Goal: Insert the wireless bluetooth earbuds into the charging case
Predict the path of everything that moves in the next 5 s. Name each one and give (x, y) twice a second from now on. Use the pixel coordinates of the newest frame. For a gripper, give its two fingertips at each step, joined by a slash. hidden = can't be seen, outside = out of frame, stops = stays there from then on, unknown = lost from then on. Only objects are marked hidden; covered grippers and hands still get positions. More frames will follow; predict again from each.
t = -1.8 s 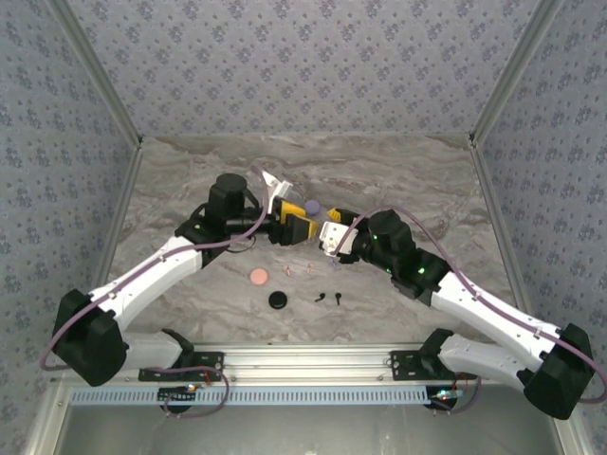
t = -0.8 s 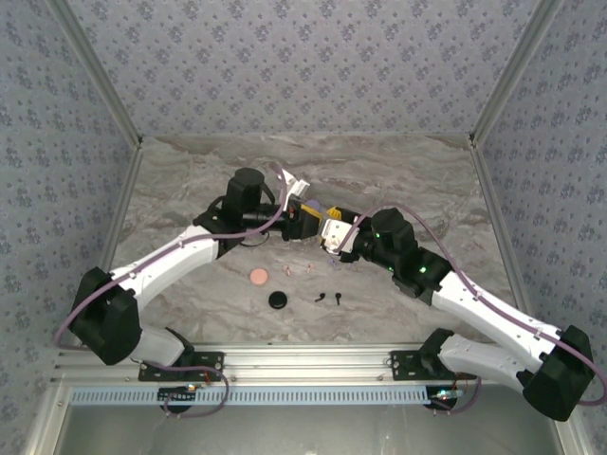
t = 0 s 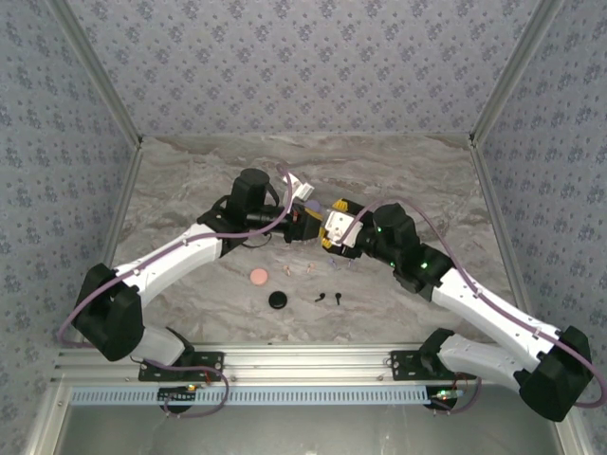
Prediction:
purple charging case: (323, 215) (328, 207) (332, 201) (334, 198) (334, 198) (334, 198) (333, 200) (332, 202) (331, 203) (329, 202) (323, 203)
robot's left gripper: (326, 224)/(328, 226) (324, 208)/(326, 211) (329, 199)/(331, 203) (331, 201)/(332, 205) (331, 200)/(332, 204) (330, 201)/(332, 206) (329, 206)/(331, 210) (328, 205)/(330, 209) (327, 205)/(329, 209) (327, 208)/(329, 212) (320, 209)/(323, 214)
robot's right gripper: (323, 233)/(334, 208) (339, 230)/(363, 196) (342, 207)/(365, 187) (344, 196)/(365, 181) (341, 192)/(362, 178) (340, 186)/(361, 173) (341, 186)/(361, 174) (339, 199)/(358, 182) (335, 199)/(354, 184) (333, 192)/(352, 178) (351, 191)/(375, 185)

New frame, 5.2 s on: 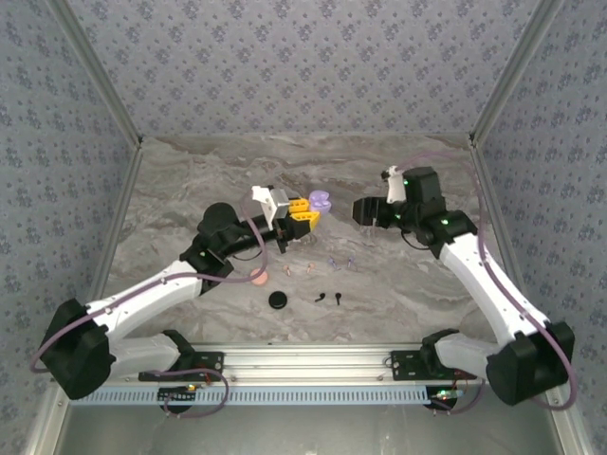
robot's left gripper: (316, 208)/(318, 212) (312, 209)/(314, 214) (309, 210)/(312, 215) (308, 210)/(311, 214) (308, 210)/(311, 214) (308, 210)/(311, 215) (316, 212)/(319, 216) (324, 214)/(326, 218) stops
robot's right gripper: (355, 208)/(376, 208) (345, 254)/(360, 254) (345, 258)/(357, 257) (348, 258)/(356, 258) (347, 260)/(355, 258) (348, 245)/(354, 244) (351, 200)/(357, 199) (338, 199)/(344, 197) (334, 200)/(339, 198) (333, 202)/(338, 200) (330, 208)/(337, 206)

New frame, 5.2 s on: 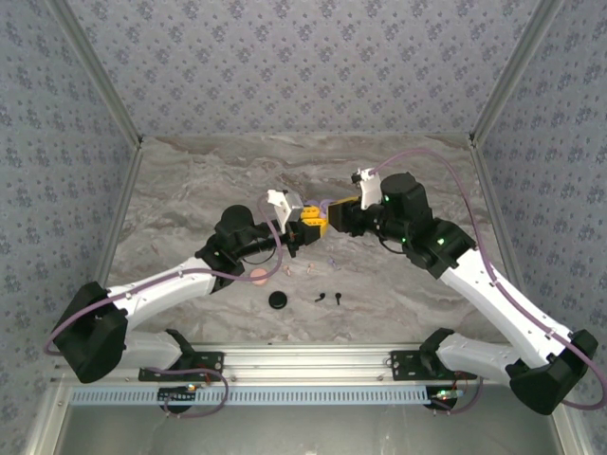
purple charging case: (328, 209) (324, 203) (314, 204) (305, 204) (300, 205) (300, 205) (300, 205) (306, 208) (314, 208) stops
purple earbud: hidden (328, 204) (318, 204) (308, 205) (304, 205) (304, 205) (303, 205) (310, 208) (318, 209) (322, 209) hidden
robot's left gripper: (326, 216)/(328, 220) (321, 209)/(323, 213) (301, 209)/(304, 213) (299, 211)/(302, 215) (297, 211)/(301, 215) (297, 211)/(301, 215) (297, 211)/(301, 215) (302, 213)/(306, 217) (312, 214)/(315, 218) (318, 214)/(321, 218) (320, 215)/(323, 219)
robot's right gripper: (328, 208)/(338, 205) (351, 192)/(370, 189) (338, 240)/(357, 239) (326, 252)/(342, 248) (325, 261)/(338, 256) (328, 262)/(336, 259) (330, 256)/(335, 255) (342, 209)/(348, 208) (334, 195)/(339, 192) (319, 199)/(324, 196) (319, 204)/(324, 201)

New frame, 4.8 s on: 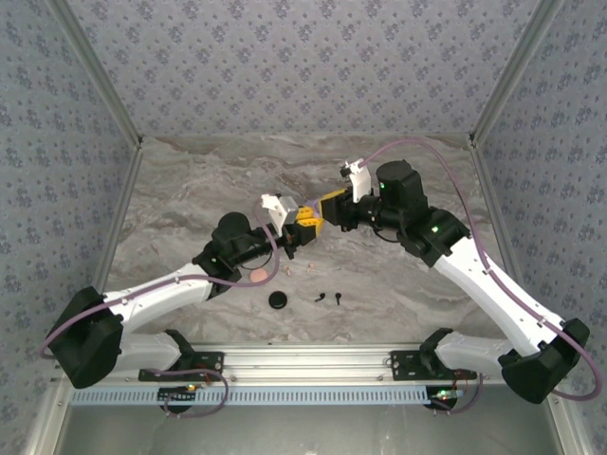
purple charging case: (317, 209) (316, 209) (315, 210) (321, 209) (325, 207) (327, 205) (328, 205) (328, 207) (316, 207) (302, 206) (292, 209)
robot's left gripper: (319, 214)/(322, 219) (320, 216)/(323, 220) (320, 216)/(322, 220) (320, 215)/(323, 219) (323, 212)/(326, 216) (326, 211)/(328, 216) (327, 211)/(329, 216) (326, 211)/(328, 215) (310, 198)/(313, 200) (290, 199)/(294, 200) (294, 211)/(297, 210)
robot's right gripper: (319, 203)/(324, 200) (319, 203)/(324, 200) (317, 208)/(322, 205) (323, 199)/(336, 193) (331, 211)/(343, 202) (322, 213)/(329, 203) (327, 213)/(335, 199) (330, 211)/(344, 199) (366, 203)/(394, 196) (366, 214)/(400, 207) (369, 217)/(402, 211)

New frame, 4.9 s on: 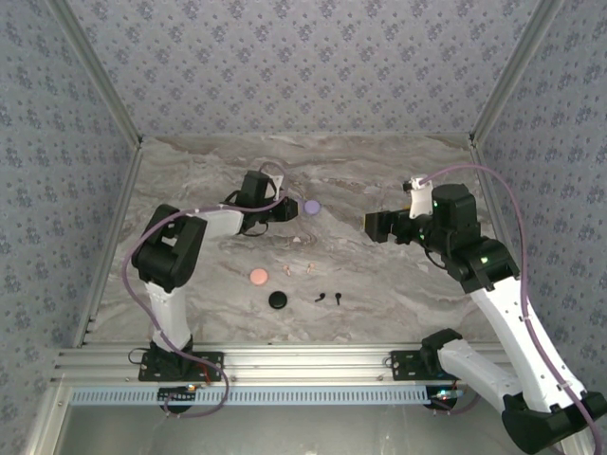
pink charging case: (259, 276) (259, 276) (259, 276) (259, 276) (259, 276) hidden hidden hidden (280, 229) (307, 210) hidden
robot's left gripper: (294, 209)/(297, 209) (287, 210)/(295, 210) (279, 208)/(292, 207) (245, 187)/(267, 185) (189, 215)/(214, 201) (181, 223)/(206, 207) (181, 224)/(206, 208) (184, 223)/(209, 208) (213, 202)/(231, 192) (273, 191)/(284, 193) (298, 200)/(307, 204)
robot's right gripper: (368, 216)/(402, 210) (375, 211)/(405, 209) (374, 211)/(402, 213) (320, 256)/(342, 235) (268, 269)/(285, 242) (256, 287)/(269, 260) (260, 287)/(268, 265) (260, 283)/(265, 269) (280, 231)/(288, 217) (305, 214)/(312, 197) (308, 210)/(315, 193)

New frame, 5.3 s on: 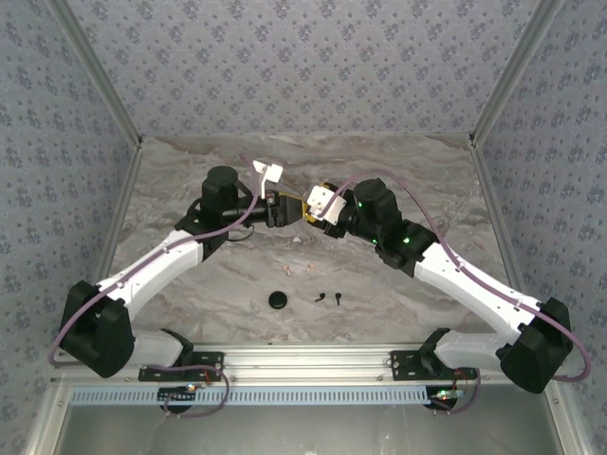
pink charging case: hidden hidden (315, 200) (318, 201) (320, 200) (318, 201) (304, 203) (290, 205) (277, 206) (270, 205) (265, 204)
robot's left gripper: (304, 203)/(311, 206) (312, 205)/(314, 206) (311, 201)/(313, 203) (315, 204)/(318, 209) (317, 203)/(319, 208) (318, 205)/(320, 210) (320, 208)/(322, 213) (307, 205)/(310, 210) (272, 213)/(276, 217) (264, 211)/(268, 215) (264, 211)/(268, 215)
robot's right gripper: (309, 209)/(317, 193) (310, 210)/(318, 192) (325, 213)/(351, 181) (336, 207)/(359, 185) (330, 205)/(353, 186) (327, 198)/(351, 178) (329, 191)/(353, 172) (337, 196)/(365, 181) (323, 236)/(345, 234) (299, 263)/(320, 259) (300, 266)/(316, 262)

